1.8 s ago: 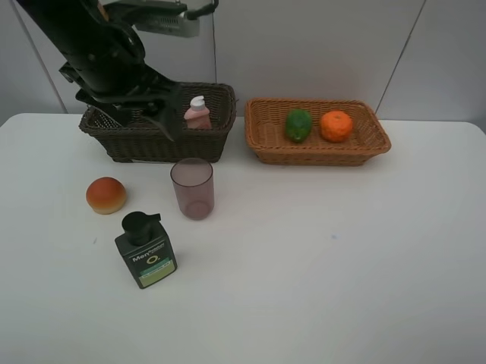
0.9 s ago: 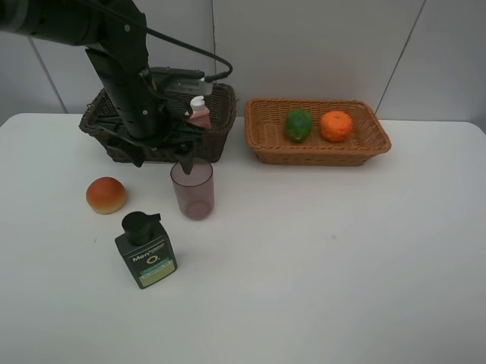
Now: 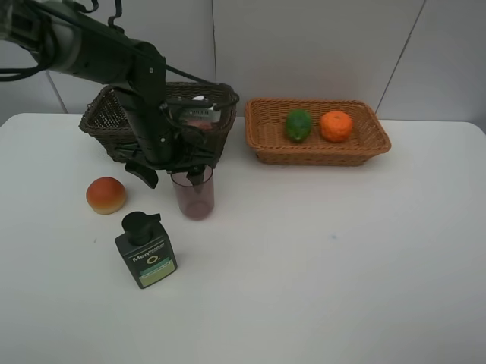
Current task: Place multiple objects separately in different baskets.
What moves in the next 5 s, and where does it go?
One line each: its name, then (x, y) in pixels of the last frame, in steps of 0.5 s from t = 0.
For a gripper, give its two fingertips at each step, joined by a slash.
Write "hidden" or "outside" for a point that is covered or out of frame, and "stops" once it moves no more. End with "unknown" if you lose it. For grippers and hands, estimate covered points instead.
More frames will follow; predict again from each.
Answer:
translucent purple cup: (193, 189) (190, 191) (190, 191) (192, 178) (182, 126) (152, 86) (137, 94) (148, 108) (155, 115) stops
black robot gripper: (153, 188)/(197, 190) (169, 195)/(179, 194) (170, 196)/(178, 194) (171, 184)/(179, 182) (161, 130)/(170, 128) (130, 89)/(139, 86) (115, 98)/(125, 96) (128, 113)/(137, 112) (120, 106)/(145, 107) (98, 85)/(145, 93) (96, 106)/(141, 119)

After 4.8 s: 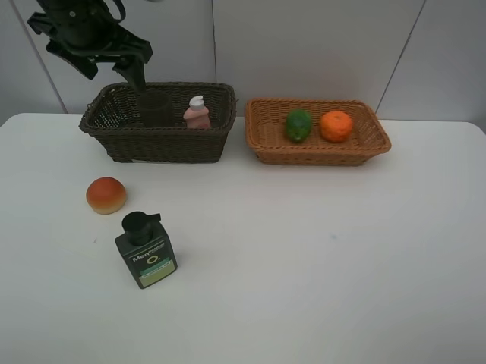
black robot gripper: (91, 80)/(141, 93) (101, 134)/(141, 147) (110, 189)/(140, 202) (116, 224)/(142, 236) (124, 245)/(149, 257) (132, 251)/(158, 264) (135, 250)/(163, 264) (138, 249)/(168, 265) (141, 249)/(167, 265) (141, 249)/(167, 265) (142, 243)/(166, 258)

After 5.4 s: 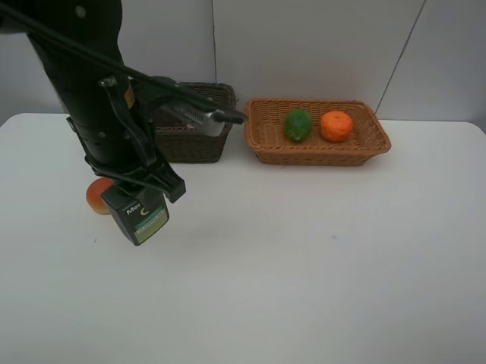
dark green pump bottle: (134, 206) (110, 122) (89, 88) (104, 98) (116, 106) (124, 109) stops
black robot gripper: (131, 202)/(154, 212) (104, 111)/(129, 118) (84, 79)/(105, 82) (98, 94)/(116, 96) (109, 103)/(127, 104) (103, 112)/(131, 113) (73, 137)/(115, 139) (44, 163)/(98, 165) (53, 174)/(107, 177) (71, 181)/(123, 186) (83, 195)/(129, 199)

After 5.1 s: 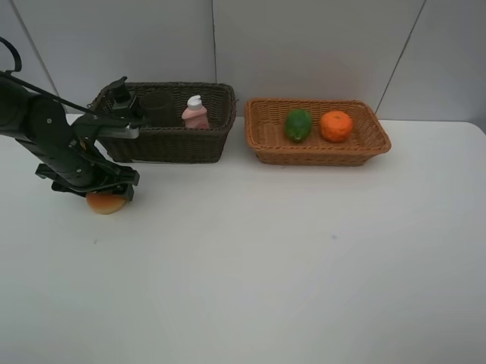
red-orange peach: (106, 195) (106, 195) (106, 195) (130, 177) (200, 135) (271, 90) hidden hidden hidden (273, 139) (273, 139)
black robot gripper: (84, 198)/(130, 201) (87, 199)/(126, 203) (87, 199)/(126, 203) (109, 178)/(151, 186) (180, 133)/(222, 144) (255, 92)/(292, 98) (264, 124)/(294, 133) (258, 133)/(287, 141) (190, 114)/(230, 121) (121, 95)/(173, 101) outside

